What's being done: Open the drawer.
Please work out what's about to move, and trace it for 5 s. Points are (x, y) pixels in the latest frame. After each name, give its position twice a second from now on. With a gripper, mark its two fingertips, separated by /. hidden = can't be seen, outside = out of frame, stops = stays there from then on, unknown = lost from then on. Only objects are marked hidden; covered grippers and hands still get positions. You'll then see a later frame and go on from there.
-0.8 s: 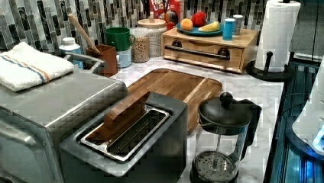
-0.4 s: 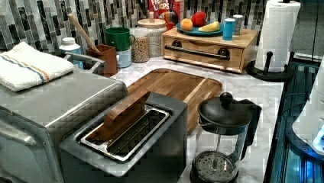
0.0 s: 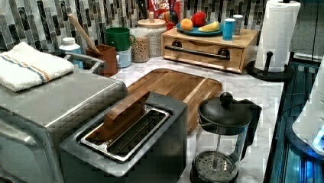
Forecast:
black robot gripper: (143, 10)/(159, 3) (149, 17)/(165, 10) (156, 23)/(170, 17) (162, 30)/(175, 24) (167, 38)/(179, 31) (172, 46)/(182, 38) (177, 54)/(186, 45) (177, 56)/(187, 47) (178, 58)/(187, 49) (180, 61)/(189, 51) (180, 62)/(189, 51)

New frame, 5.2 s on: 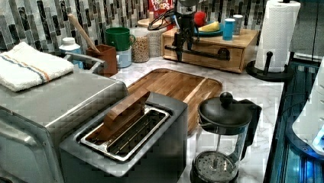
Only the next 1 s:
black robot gripper: (180, 62)/(189, 52) (178, 63)/(189, 53) (170, 68)/(182, 60)

